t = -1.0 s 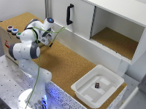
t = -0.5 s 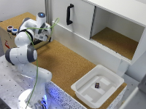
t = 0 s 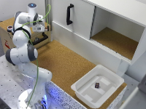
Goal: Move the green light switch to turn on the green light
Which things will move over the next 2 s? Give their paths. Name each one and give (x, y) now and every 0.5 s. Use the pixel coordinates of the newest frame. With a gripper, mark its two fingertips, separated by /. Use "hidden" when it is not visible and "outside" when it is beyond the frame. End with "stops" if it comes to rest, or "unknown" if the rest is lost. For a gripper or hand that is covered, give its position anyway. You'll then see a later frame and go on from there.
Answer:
gripper: (39, 29)/(31, 29) (33, 26)/(25, 28) (27, 26)/(19, 29) (23, 27)/(18, 29) (21, 29)/(21, 29)

